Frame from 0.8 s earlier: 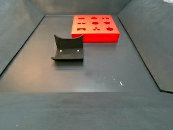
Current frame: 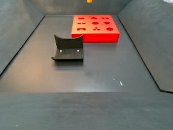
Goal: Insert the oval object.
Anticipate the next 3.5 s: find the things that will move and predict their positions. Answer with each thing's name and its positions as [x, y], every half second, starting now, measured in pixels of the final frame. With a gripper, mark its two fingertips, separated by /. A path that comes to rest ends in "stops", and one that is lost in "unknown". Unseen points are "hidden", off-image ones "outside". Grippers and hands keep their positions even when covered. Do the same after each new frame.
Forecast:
yellow oval peg: [90, 0] [91, 1] [92, 2] [93, 3] [94, 5] [95, 8] [95, 9] [94, 11]
robot gripper: outside outside outside outside [95, 3]/[95, 1] [96, 5]/[95, 4] [95, 7]/[95, 5] [94, 10]/[93, 8]

